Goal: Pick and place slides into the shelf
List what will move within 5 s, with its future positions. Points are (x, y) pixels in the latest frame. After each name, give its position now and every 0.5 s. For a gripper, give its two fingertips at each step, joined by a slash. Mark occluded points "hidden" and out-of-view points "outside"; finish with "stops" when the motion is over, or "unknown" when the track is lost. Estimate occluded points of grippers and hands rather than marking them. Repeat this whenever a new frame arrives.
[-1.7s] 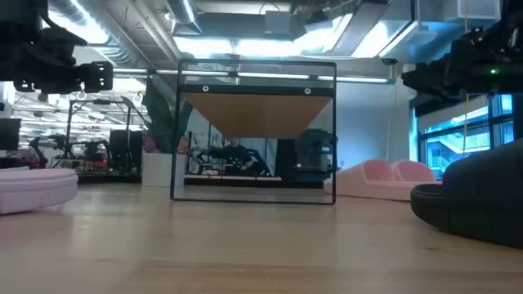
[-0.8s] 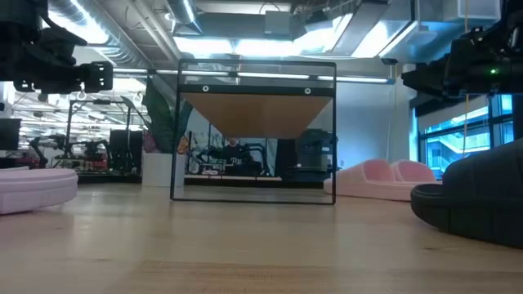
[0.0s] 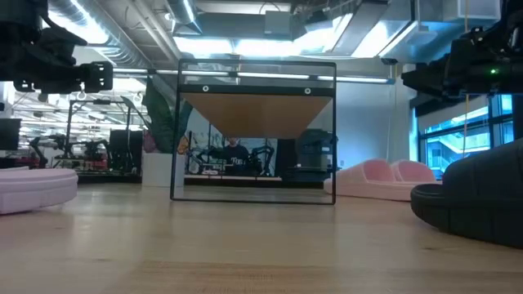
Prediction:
robot's right gripper: (402, 77)/(404, 82) (402, 77)/(404, 82) (402, 77)/(404, 82) (402, 77)/(404, 82) (402, 77)/(404, 82) (403, 77)/(403, 82) (404, 71)/(402, 78) (405, 64)/(403, 71) (405, 64)/(402, 76) (405, 38)/(401, 50) (376, 17)/(371, 28)

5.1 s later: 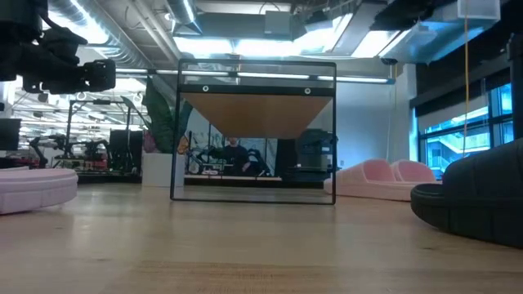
black slide sandal: hidden hidden hidden hidden hidden hidden hidden hidden hidden (441, 34) (390, 28)
robot's right gripper: (373, 25)/(368, 33) (410, 48)/(394, 57) outside/(499, 70) outside outside outside outside outside outside (435, 34)/(435, 34) (369, 5)/(369, 5)

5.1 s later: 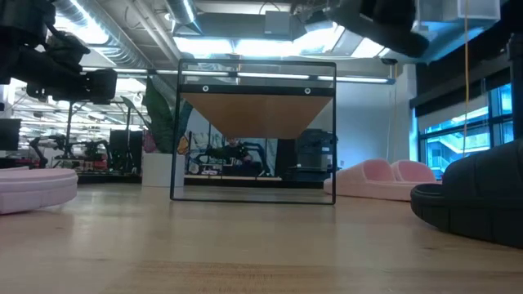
black slide sandal: (378, 26) (331, 42) (296, 57) (282, 69) (271, 76) (261, 81) (263, 90) hidden hidden hidden hidden
robot's right gripper: (369, 12)/(369, 12) (334, 51)/(334, 51) (284, 45)/(284, 45) (277, 60)/(277, 60) (267, 55)/(267, 54) (259, 64)/(259, 64) (250, 90)/(250, 89) (253, 98)/(253, 98) (255, 101)/(255, 99) (257, 104)/(254, 99) (257, 106)/(254, 97)

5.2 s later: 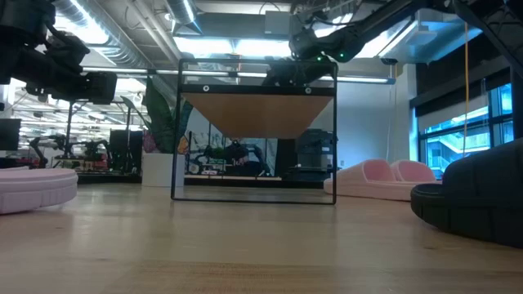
robot's right gripper: (256, 106)/(252, 97) (254, 106)/(250, 98) (253, 103)/(249, 95) (256, 105)/(252, 97) (259, 109)/(255, 101) (263, 112)/(258, 104) (282, 95)/(276, 91) (294, 104)/(287, 105) (293, 115)/(287, 115) (291, 116)/(286, 115) (289, 118)/(285, 116)

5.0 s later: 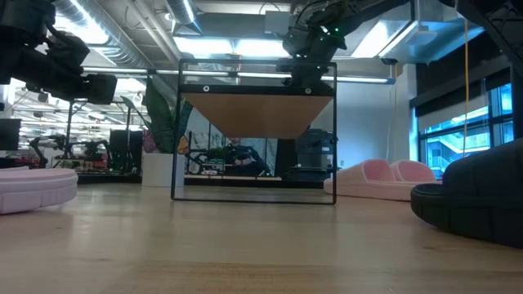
black slide sandal: (479, 198) (479, 198) (479, 198) (479, 198) (479, 198) (479, 198) (479, 198) (479, 198) (479, 198) (476, 196) (474, 168)
robot's right gripper: (289, 118)/(285, 116) (297, 99)/(293, 99) (308, 76)/(304, 78) (328, 93)/(325, 93) (336, 65)/(333, 67) (387, 74)/(378, 81) (421, 42)/(392, 70) outside/(445, 28) outside outside/(493, 151) (521, 165)/(514, 161)

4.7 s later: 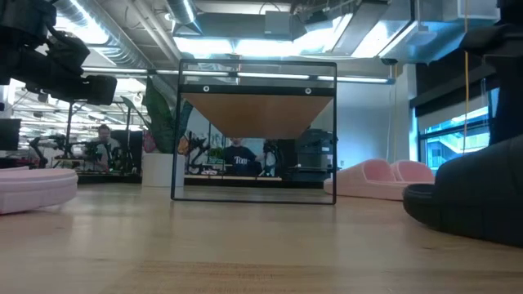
black slide sandal: (474, 195) (473, 150) (425, 42) (366, 4) (316, 34) (294, 60) (289, 62) (287, 62) (286, 60) (284, 60) (275, 70)
robot's right gripper: outside/(498, 155) (506, 155)/(504, 154) outside outside (292, 21)/(291, 20) (279, 52)/(278, 52) (275, 49)/(275, 49) (273, 49)/(273, 49) (271, 44)/(271, 44) (271, 42)/(270, 42) (268, 38)/(268, 38)

